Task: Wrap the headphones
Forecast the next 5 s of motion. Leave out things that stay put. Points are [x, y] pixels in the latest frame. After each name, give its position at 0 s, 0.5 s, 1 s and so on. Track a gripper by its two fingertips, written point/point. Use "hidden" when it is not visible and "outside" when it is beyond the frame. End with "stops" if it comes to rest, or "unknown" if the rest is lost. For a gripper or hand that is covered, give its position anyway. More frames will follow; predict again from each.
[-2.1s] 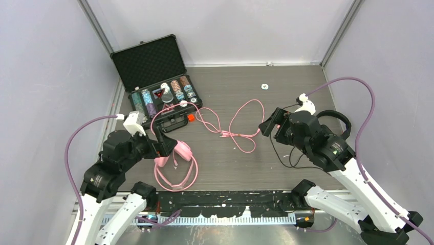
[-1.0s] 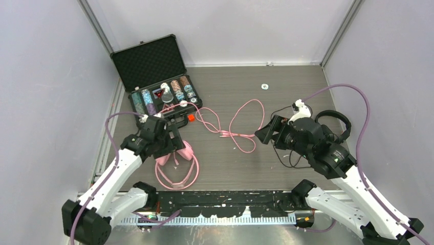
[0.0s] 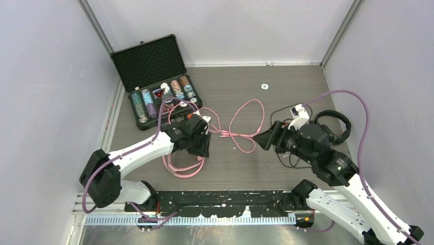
pink headphones: [185, 152] [200, 145] [207, 148] [198, 144] [189, 149] [191, 151] [193, 153] [196, 150] [198, 146] [202, 132] [216, 133]
robot's left gripper: [202, 154]/[207, 155] [212, 150]/[215, 153] [214, 159]/[215, 163] [210, 146]/[214, 149] [207, 153]/[212, 155] [200, 148]/[211, 152] [192, 156]/[194, 169] [197, 167]/[198, 178] [198, 169]/[198, 169] [213, 144]/[213, 144] [226, 139]/[226, 139]
robot's right gripper: [254, 137]/[267, 138] [240, 134]/[249, 128] [232, 135]/[240, 126] [235, 133]/[243, 125] [263, 125]/[274, 123] [265, 126]/[277, 125] [267, 127]/[279, 125] [273, 128]/[283, 126] [275, 128]/[285, 126] [246, 125]/[257, 115] [232, 125]/[243, 108]

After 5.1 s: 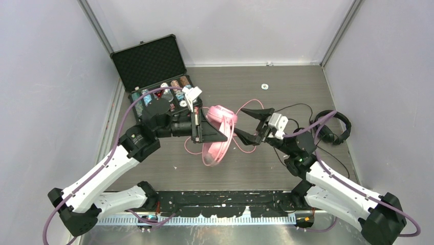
pink headphones: [219, 133] [222, 135] [222, 138] [231, 136] [231, 135] [231, 134] [231, 134] [231, 134] [230, 135] [229, 135] [213, 123]
robot's left gripper: [227, 138]/[227, 138] [231, 137]/[231, 137] [231, 137]/[232, 137] [208, 123]/[218, 128] [195, 111]/[210, 124] [215, 107]/[227, 122] [218, 106]/[227, 117] [220, 109]/[226, 116] [222, 109]/[225, 113] [218, 112]/[218, 113] [185, 108]/[186, 109]
robot's right gripper: [231, 126]/[241, 108] [227, 126]/[236, 109] [226, 121]/[231, 112] [242, 126]/[249, 123] [245, 136]/[253, 138] [245, 135]/[252, 137] [244, 135]/[252, 137] [243, 135]/[251, 137] [242, 136]/[250, 138] [242, 136]/[250, 138] [249, 114]/[259, 115]

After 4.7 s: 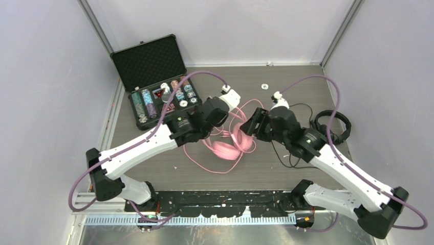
pink headphones: [228, 134] [203, 115] [204, 97] [210, 89] [215, 86] [218, 95] [219, 139] [211, 145] [204, 145] [200, 142] [197, 139]
robot's left gripper: [209, 111]/[209, 112] [175, 103]/[176, 103] [173, 91]/[174, 91] [182, 86]/[182, 86] [188, 85]/[188, 85] [195, 91]/[195, 91] [204, 123]/[204, 124] [197, 129]/[197, 129] [187, 122]/[188, 123] [184, 120]/[185, 120] [180, 116]/[181, 117]
robot's right gripper: [242, 127]/[253, 131] [243, 117]/[251, 114] [227, 128]/[233, 119] [217, 135]/[221, 126] [213, 138]/[216, 132] [220, 135]/[220, 135] [229, 123]/[229, 123] [234, 113]/[234, 113] [237, 123]/[238, 123] [229, 131]/[230, 131] [219, 130]/[219, 130]

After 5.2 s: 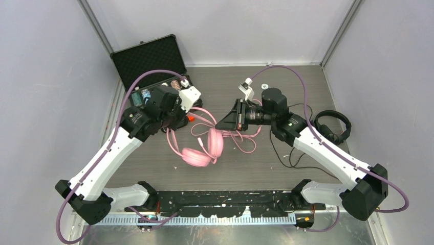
pink headphones: [197, 138] [197, 133] [195, 129] [193, 119] [193, 113] [193, 107] [193, 104] [196, 102] [196, 101] [195, 99] [202, 105]
robot's left gripper: [179, 117]/[179, 117] [174, 116]/[175, 117] [170, 121]/[171, 121] [167, 118]/[168, 118] [164, 115]/[164, 115] [166, 112]/[166, 112] [167, 110]/[168, 109] [171, 109]/[171, 108] [172, 108]/[173, 108] [170, 105]/[170, 104] [176, 102]/[176, 102]
robot's right gripper: [216, 126]/[217, 126] [209, 129]/[210, 129] [202, 132]/[203, 132] [197, 138]/[198, 138] [197, 144]/[198, 143] [200, 149]/[201, 147] [198, 153]/[200, 150] [193, 153]/[197, 145] [186, 146]/[190, 138] [190, 149]/[191, 149] [200, 146]/[200, 146]

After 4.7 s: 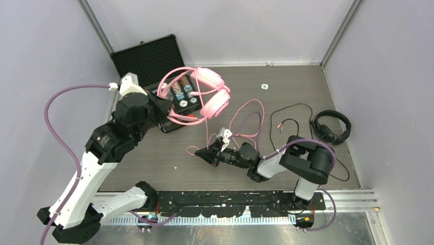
pink headphones: [195, 96] [207, 111] [219, 128] [219, 136] [214, 143] [208, 150] [206, 152] [204, 154] [200, 155] [193, 156] [194, 131]
robot's left gripper: [170, 102]/[170, 101] [181, 108]/[181, 107] [196, 119]/[197, 119] [200, 120]/[200, 120] [198, 117]/[198, 118] [199, 118]/[199, 119] [198, 117]/[198, 119] [194, 123]/[194, 124] [190, 126]/[191, 127] [184, 128]/[184, 129] [179, 118]/[180, 118]
robot's right gripper: [195, 152]/[195, 152] [209, 135]/[209, 135] [222, 121]/[223, 121] [227, 123]/[228, 122] [232, 135]/[233, 135] [231, 148]/[231, 148] [229, 153]/[229, 153] [220, 149]/[221, 149] [225, 145]/[225, 145] [224, 141]/[224, 142] [240, 135]/[243, 130]

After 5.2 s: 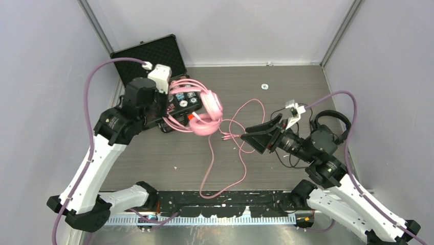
pink headphones: [194, 108] [200, 96] [207, 86] [214, 88] [225, 127] [213, 148] [208, 154] [201, 145] [199, 136] [197, 121] [195, 116]
robot's left gripper: [168, 102]/[169, 102] [172, 96]/[172, 96] [180, 91]/[181, 91] [188, 92]/[189, 92] [207, 116]/[207, 117] [196, 132]/[197, 133] [197, 133]/[198, 134] [189, 124]/[189, 124] [181, 118]/[182, 118] [175, 114]/[176, 115] [171, 115]/[172, 115]
robot's right gripper: [241, 134]/[245, 127] [224, 126]/[230, 120] [213, 129]/[218, 125] [219, 126]/[219, 126] [225, 114]/[225, 114] [231, 108]/[231, 108] [232, 123]/[232, 123] [230, 124]/[230, 124] [212, 132]/[212, 132] [203, 132]/[203, 132] [199, 134]/[199, 134]

